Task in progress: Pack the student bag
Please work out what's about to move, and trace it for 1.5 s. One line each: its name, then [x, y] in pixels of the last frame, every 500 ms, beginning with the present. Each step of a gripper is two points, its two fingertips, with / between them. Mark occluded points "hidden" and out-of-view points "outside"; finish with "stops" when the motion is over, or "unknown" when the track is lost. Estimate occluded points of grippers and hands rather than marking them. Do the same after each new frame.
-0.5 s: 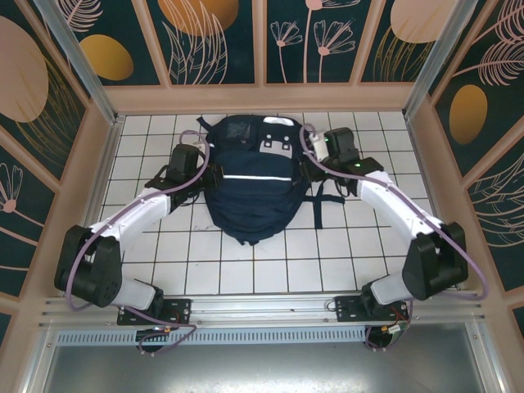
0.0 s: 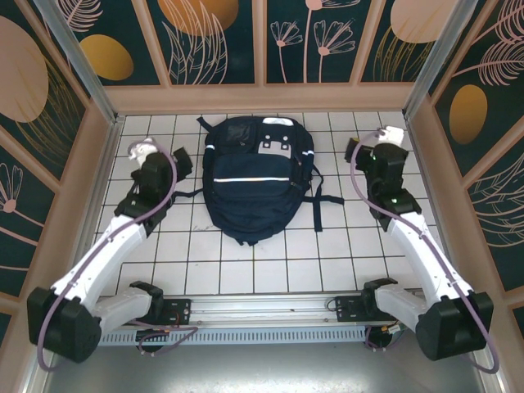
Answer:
left gripper: [152, 151]/[182, 152] [112, 208]/[151, 183] [120, 198]/[160, 182] [129, 194]/[169, 181]
right gripper: [354, 141]/[391, 146] [364, 174]/[404, 192] [353, 174]/[394, 185] [353, 175]/[395, 185]

